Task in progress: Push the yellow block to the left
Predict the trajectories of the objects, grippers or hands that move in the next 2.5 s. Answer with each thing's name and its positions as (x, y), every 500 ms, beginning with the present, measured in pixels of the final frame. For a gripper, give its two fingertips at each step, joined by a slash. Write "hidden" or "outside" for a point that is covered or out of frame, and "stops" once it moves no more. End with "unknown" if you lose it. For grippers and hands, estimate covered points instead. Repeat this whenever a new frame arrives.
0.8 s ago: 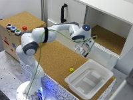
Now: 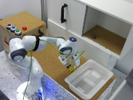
yellow block: (71, 70) (71, 70) (71, 70) (71, 70) (71, 70) (70, 67)
gripper: (75, 65)/(71, 60) (73, 69)/(71, 66) (72, 69)/(72, 68) (73, 70)/(73, 70) (73, 69)/(73, 69) (71, 66)/(71, 66)

